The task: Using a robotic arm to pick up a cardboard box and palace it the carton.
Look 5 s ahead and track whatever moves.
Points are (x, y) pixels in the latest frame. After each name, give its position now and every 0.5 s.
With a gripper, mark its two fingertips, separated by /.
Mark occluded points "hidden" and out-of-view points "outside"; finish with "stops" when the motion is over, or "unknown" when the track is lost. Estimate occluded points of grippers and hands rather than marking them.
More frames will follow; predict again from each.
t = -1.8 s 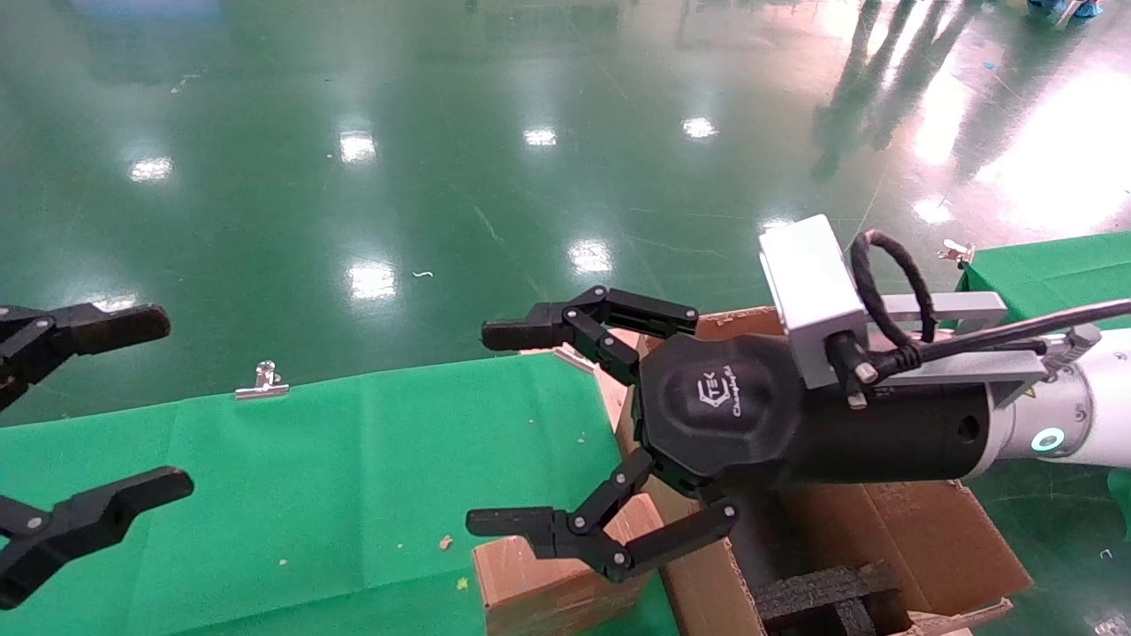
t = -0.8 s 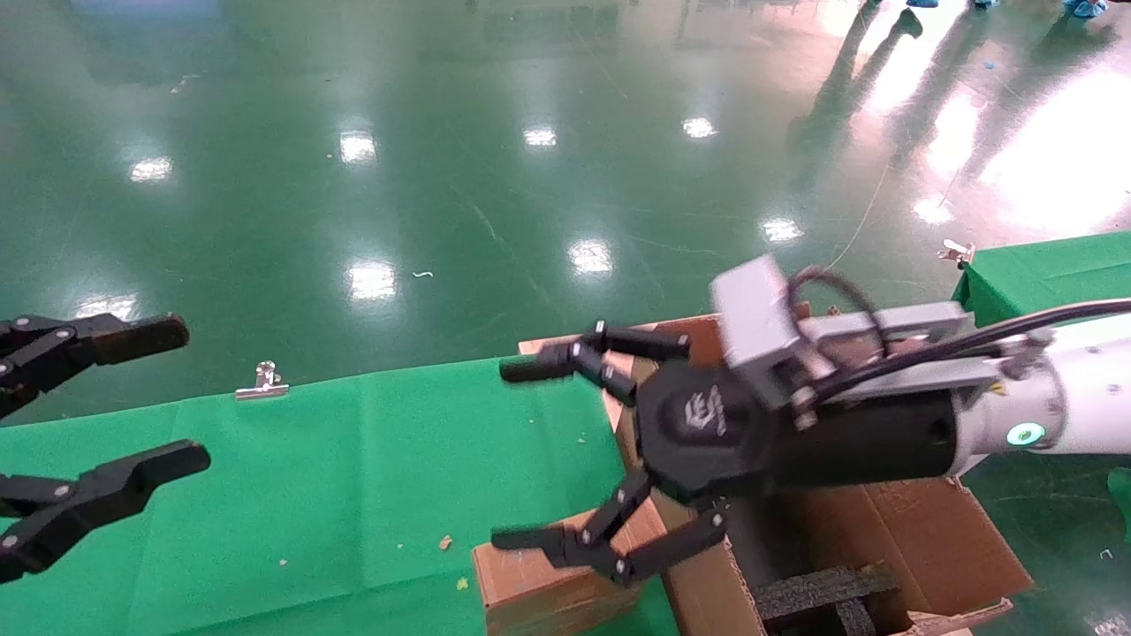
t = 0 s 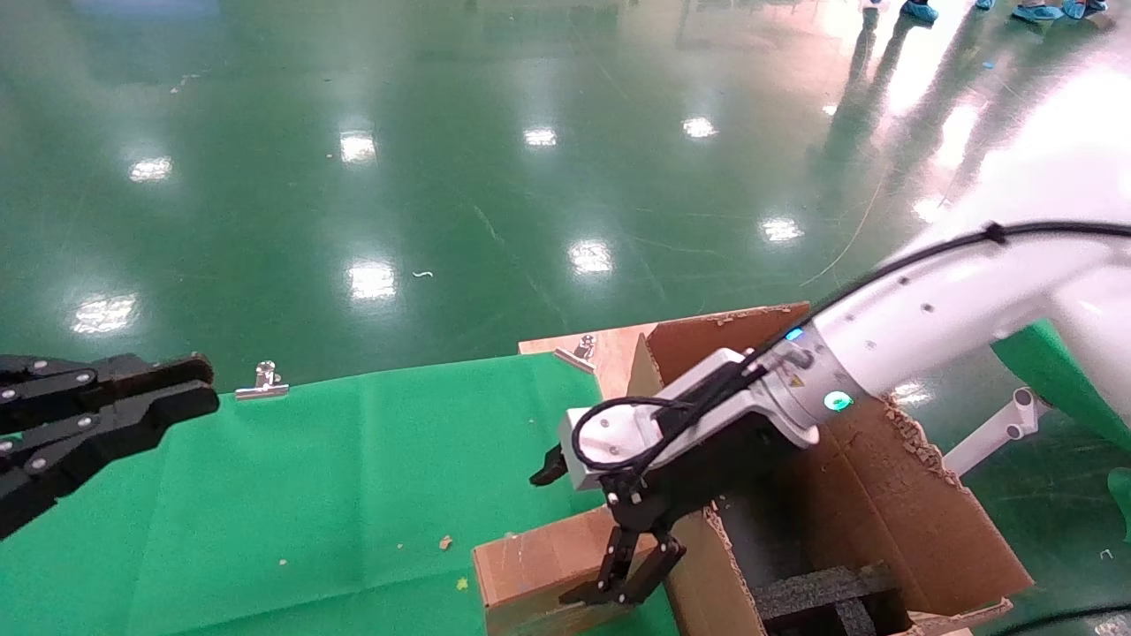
small brown cardboard box: (565, 571) (565, 571) (565, 571) (567, 573) (570, 577) (573, 495) (575, 391) (687, 373) (873, 412) (885, 430) (896, 448)
robot's left gripper: (114, 408)/(106, 372) (113, 393)/(111, 385) (113, 397)/(110, 382) (112, 419)/(100, 363) (99, 453)/(76, 342) (85, 475)/(58, 332) stops
robot's right gripper: (561, 583)/(537, 490) (582, 575)/(545, 495) (591, 593)/(547, 517) (589, 591)/(548, 521) (578, 585)/(550, 535) (569, 516)/(556, 491) (569, 373)/(560, 353) (693, 318)/(685, 298) (870, 380)/(867, 363) (908, 421)/(914, 410) (912, 430)/(920, 420)

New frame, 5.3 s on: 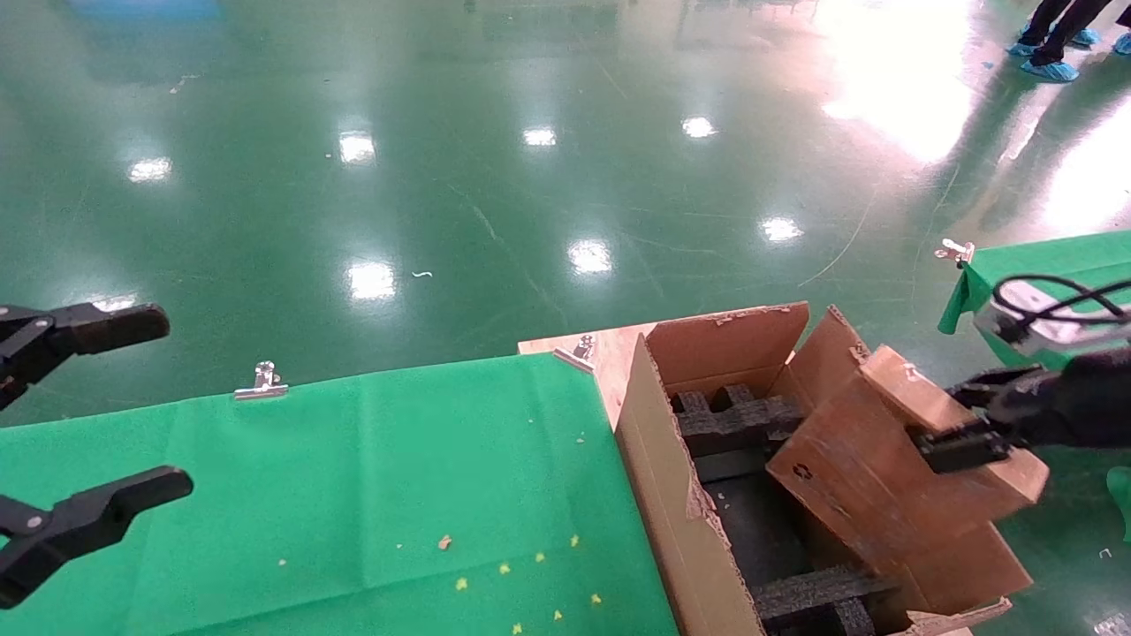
small brown cardboard box: (903, 459) (900, 452) (882, 461) (861, 473) (847, 484) (843, 494) (839, 497) (828, 501) (811, 509) stops
robot's right gripper: (911, 425)/(919, 418) (908, 415)/(920, 411) (894, 419)/(906, 416) (860, 436)/(872, 434) (837, 462)/(847, 459) (831, 479)/(841, 476) (829, 480)/(843, 475) (821, 454)/(850, 443) (712, 349)/(755, 324) (605, 349)/(648, 306) (543, 369)/(582, 316)

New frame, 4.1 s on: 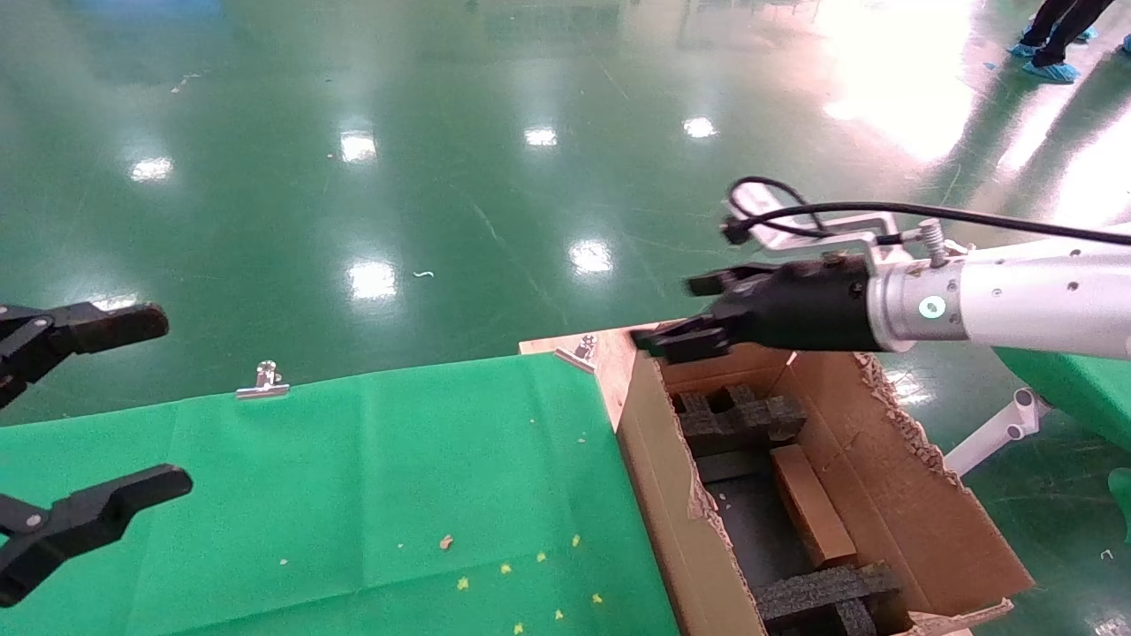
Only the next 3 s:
robot's right gripper: (676, 340)/(719, 310) (597, 352)/(639, 308) (528, 374)/(566, 318) (470, 402)/(503, 326) (449, 435)/(472, 330) (484, 478)/(492, 338) (502, 494)/(506, 344)

